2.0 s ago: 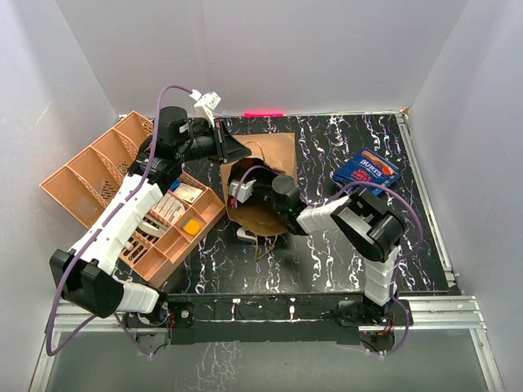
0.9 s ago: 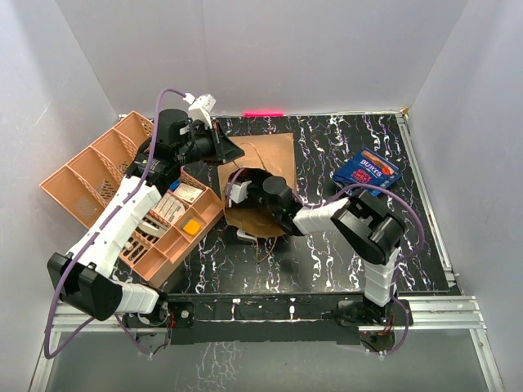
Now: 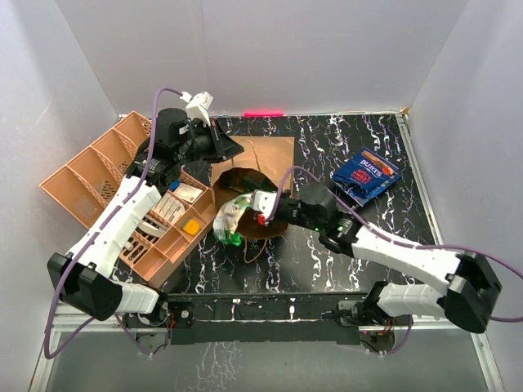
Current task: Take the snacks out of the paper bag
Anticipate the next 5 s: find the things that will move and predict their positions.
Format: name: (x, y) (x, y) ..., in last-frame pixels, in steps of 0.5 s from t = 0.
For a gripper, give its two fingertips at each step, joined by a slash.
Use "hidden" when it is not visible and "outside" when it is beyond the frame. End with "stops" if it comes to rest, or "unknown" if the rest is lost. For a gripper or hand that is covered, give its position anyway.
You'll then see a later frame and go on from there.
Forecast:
green Chuba cassava chips bag: (234, 216) (269, 204) (308, 193) (332, 188) (311, 198) (321, 218) (322, 232) (327, 238) (327, 238) (333, 237) (335, 236)
robot's right gripper: (251, 198)/(251, 197) (275, 213)/(275, 212) (326, 187)/(327, 187) (350, 192)/(351, 192) (316, 200)/(317, 200) (327, 220)/(328, 221) (331, 232)/(339, 238) (338, 212)/(361, 228) (320, 199)/(344, 206) (306, 201)/(327, 208) (305, 195)/(327, 199)

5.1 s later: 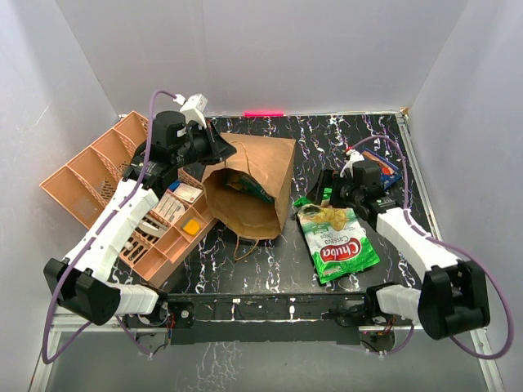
teal Fox's candy bag: (253, 189) (258, 189) (256, 189) (256, 190) hidden hidden (254, 190) (255, 201) (281, 211) (317, 209) (327, 205)
robot's left gripper: (235, 149)/(235, 149) (243, 144)/(243, 144) (249, 147)/(249, 147) (247, 151)/(247, 151) (246, 153)/(246, 153) (245, 153)/(245, 153) (243, 154)/(243, 154) (242, 153)/(242, 153) (241, 153)/(241, 153) (235, 160)/(235, 160) (239, 176)/(239, 176)
robot's right gripper: (307, 196)/(330, 197) (271, 227)/(290, 207) (256, 241)/(268, 212) (253, 214)/(260, 197) (252, 193)/(260, 181) (260, 179)/(263, 175) (260, 180)/(261, 180) (255, 190)/(255, 190) (281, 210)/(281, 209) (326, 196)/(326, 196) (329, 198)/(329, 198)

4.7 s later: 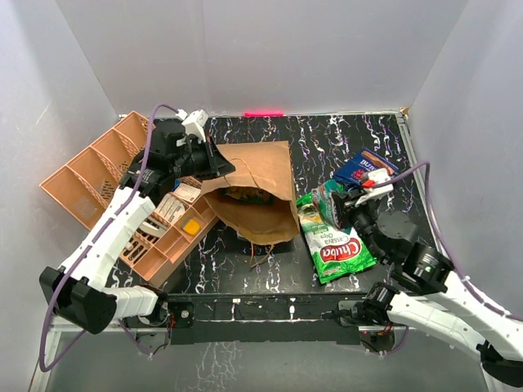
teal Fox's candy bag: (328, 204) (326, 207) (327, 213) (328, 219) (331, 222) (336, 221) (341, 221) stops
robot's left gripper: (235, 168)/(235, 168) (232, 172)/(232, 172) (235, 170)/(235, 170) (237, 174)/(237, 174) (238, 178)/(238, 178) (239, 178)/(239, 178) (237, 177)/(237, 177) (238, 168)/(238, 168) (240, 169)/(240, 169) (240, 173)/(240, 173) (245, 174)/(245, 174)
robot's right gripper: (332, 192)/(333, 192) (329, 194)/(330, 194) (335, 184)/(336, 185) (342, 206)/(343, 207) (351, 233)/(352, 236) (349, 222)/(360, 235) (321, 212)/(343, 212) (283, 245)/(287, 221) (249, 257)/(248, 239) (244, 224)/(245, 215) (242, 211)/(246, 197)

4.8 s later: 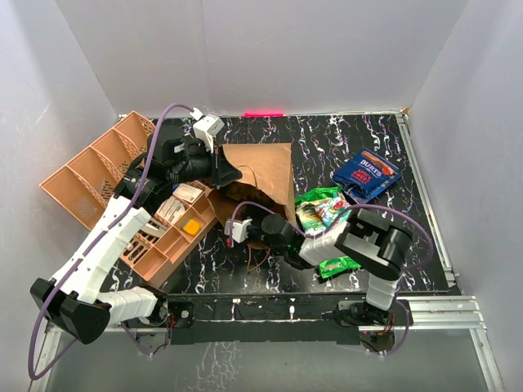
yellow-green Fox's candy bag: (248, 190) hidden hidden hidden (243, 203) (249, 215) (298, 229) (351, 221) (338, 210) (333, 211) (333, 214)
robot's right gripper: (243, 216)/(246, 204) (235, 200)/(241, 184) (239, 181)/(243, 174) (240, 177)/(240, 176) (235, 198)/(235, 197) (240, 206)/(240, 206) (287, 224)/(287, 224) (347, 190)/(347, 189) (340, 184)/(341, 184) (329, 191)/(330, 191) (315, 207)/(316, 207)

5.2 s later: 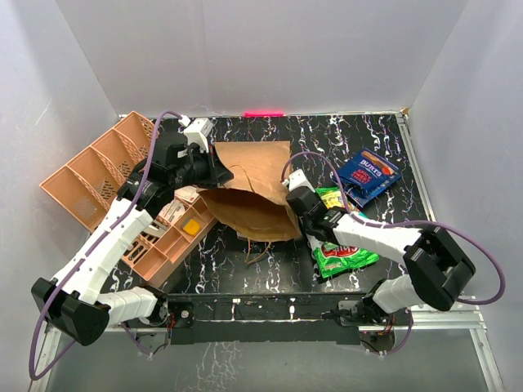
robot's left gripper: (233, 175)/(233, 175) (234, 175)/(234, 175) (238, 172)/(238, 172) (245, 170)/(245, 170) (244, 168)/(244, 168) (243, 169)/(243, 169) (244, 168)/(244, 168) (246, 170)/(246, 170) (245, 174)/(245, 174) (243, 178)/(243, 178) (240, 178)/(240, 178)
robot's right gripper: (314, 207)/(317, 205) (306, 204)/(329, 193) (292, 229)/(311, 205) (264, 246)/(273, 213) (248, 244)/(252, 213) (255, 221)/(258, 193) (260, 201)/(264, 184) (259, 192)/(263, 177) (263, 181)/(266, 163) (265, 168)/(268, 156) (265, 164)/(265, 161)

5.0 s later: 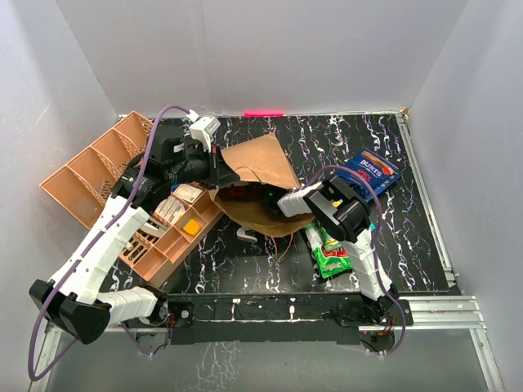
small blue candy packet: hidden hidden hidden hidden (329, 190) (334, 201) (337, 208) (335, 208) stops
robot's left gripper: (240, 178)/(240, 178) (241, 171)/(241, 171) stops
robot's right gripper: (265, 164)/(265, 161) (259, 183)/(260, 182) (254, 219)/(254, 218) (301, 207)/(302, 207) (332, 187)/(333, 187) (331, 197)/(333, 197) (329, 204)/(335, 204) (323, 207)/(335, 206) (322, 202)/(341, 201) (319, 197)/(346, 190) (302, 230)/(311, 199)

